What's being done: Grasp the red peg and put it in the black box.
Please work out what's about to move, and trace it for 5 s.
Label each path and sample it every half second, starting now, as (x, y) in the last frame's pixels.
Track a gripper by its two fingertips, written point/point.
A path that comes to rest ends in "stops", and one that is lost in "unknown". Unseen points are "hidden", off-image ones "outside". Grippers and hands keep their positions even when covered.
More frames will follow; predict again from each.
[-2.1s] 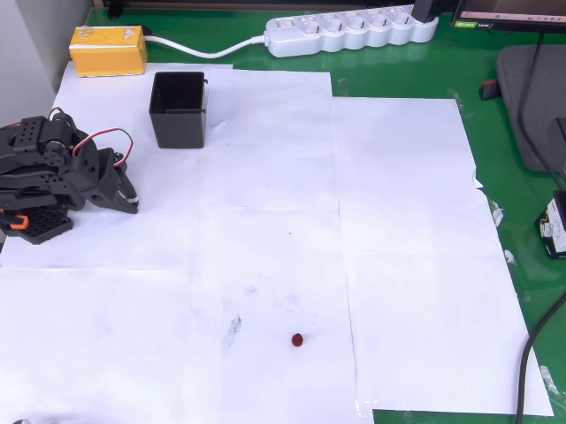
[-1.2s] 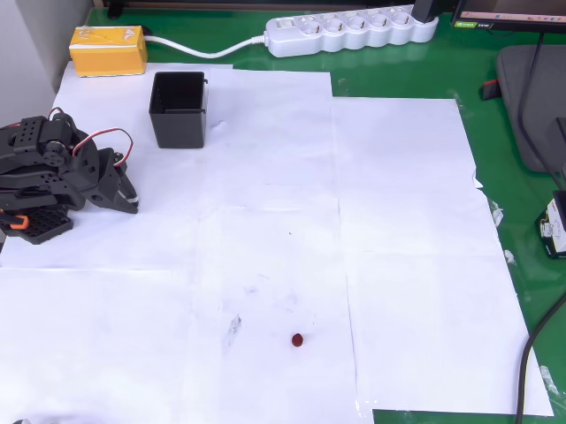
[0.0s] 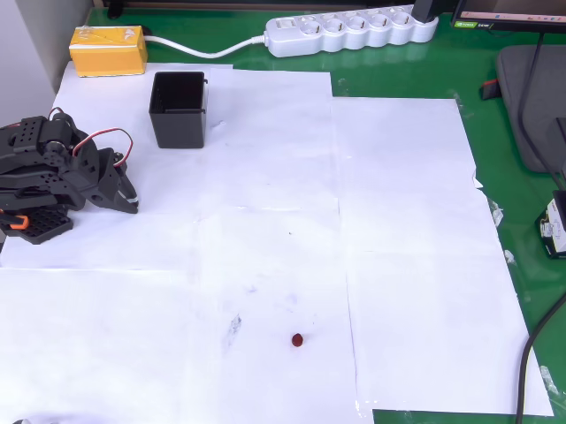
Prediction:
black robot gripper: (136, 212)/(138, 205) (135, 213)/(136, 206) (162, 227)/(163, 220) (189, 241)/(190, 234) (192, 250)/(193, 243) (200, 261)/(201, 254) (210, 273)/(212, 266) (213, 288)/(215, 281) (219, 297)/(225, 287) (224, 303)/(239, 270) (228, 305)/(248, 252)

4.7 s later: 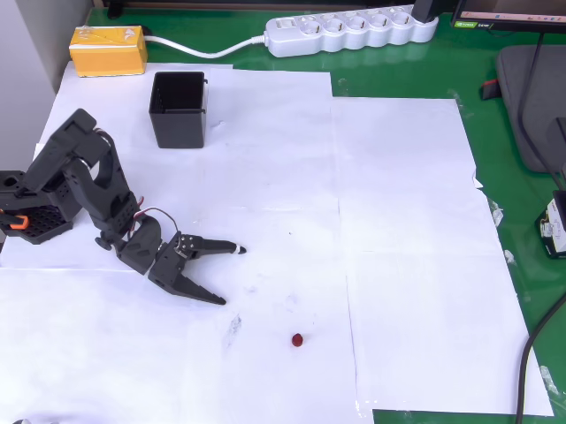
red peg: (297, 340) (297, 340) (297, 340) (297, 340) (297, 340) (297, 340) (297, 340) (299, 337) (301, 331) (302, 327) (298, 326)
black robot gripper: (225, 303)/(245, 251) (230, 307)/(250, 253) (239, 320)/(261, 265) (248, 333)/(271, 278) (260, 344)/(283, 288) (273, 354)/(296, 296) (286, 360)/(308, 301) (295, 356)/(313, 307) (301, 345)/(313, 314) (304, 336)/(312, 319) (299, 335)/(306, 320)

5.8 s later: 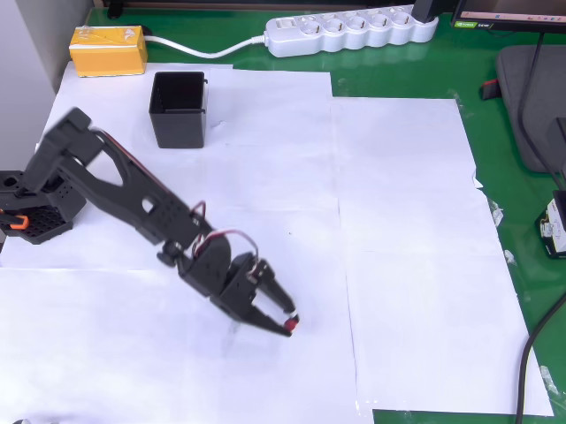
red peg: (290, 325) (290, 212) (239, 98) (197, 78) (187, 88) hidden hidden hidden hidden hidden hidden
black robot gripper: (290, 335)/(297, 322) (290, 222)/(297, 208) (239, 108)/(244, 95) (195, 88)/(200, 77) (180, 98)/(189, 86) (172, 108)/(191, 80) (172, 108)/(182, 98) (180, 87)/(185, 80) (173, 143)/(176, 136) (158, 177)/(160, 170) (141, 205)/(142, 198)

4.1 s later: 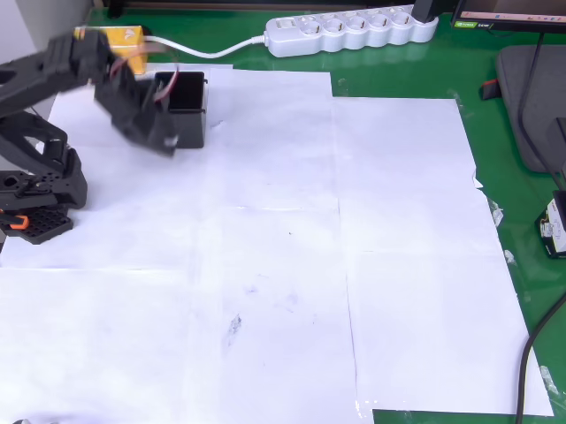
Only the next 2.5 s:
black robot gripper: (172, 155)/(174, 147) (155, 183)/(157, 175) (138, 211)/(139, 204) (135, 218)/(136, 210) stops

